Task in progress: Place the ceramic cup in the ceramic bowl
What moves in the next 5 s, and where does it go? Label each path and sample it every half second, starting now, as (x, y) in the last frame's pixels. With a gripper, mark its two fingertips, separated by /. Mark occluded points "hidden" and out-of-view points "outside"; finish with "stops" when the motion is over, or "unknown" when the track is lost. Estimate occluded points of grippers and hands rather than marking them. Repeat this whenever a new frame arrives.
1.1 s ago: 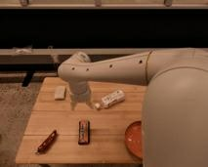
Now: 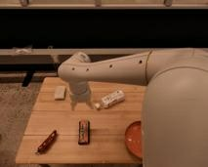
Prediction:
translucent white cup: hidden hidden hidden hidden (77, 87) (77, 87) (77, 87) (77, 87) (76, 88) (76, 89) (82, 91)
robot's right gripper: (73, 110)/(93, 108) (73, 110)/(93, 108) (73, 110)/(93, 108) (72, 110)/(93, 107) (70, 95)/(89, 94) (69, 84)/(87, 83) (72, 83)/(89, 82) (75, 85)/(91, 85) (80, 88)/(86, 88) (80, 88)/(81, 88) (88, 90)/(89, 90)

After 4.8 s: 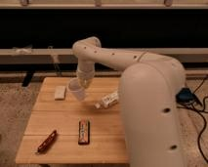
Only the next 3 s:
translucent white cup: (77, 89) (90, 95) (112, 104) (133, 115) (147, 127) (147, 131) (149, 132)
robot's right gripper: (83, 88)/(85, 88) (98, 95)/(99, 95) (119, 103)/(120, 104) (142, 117)/(146, 118) (147, 126)/(164, 135) (142, 126)/(166, 138) (141, 123)/(165, 134)

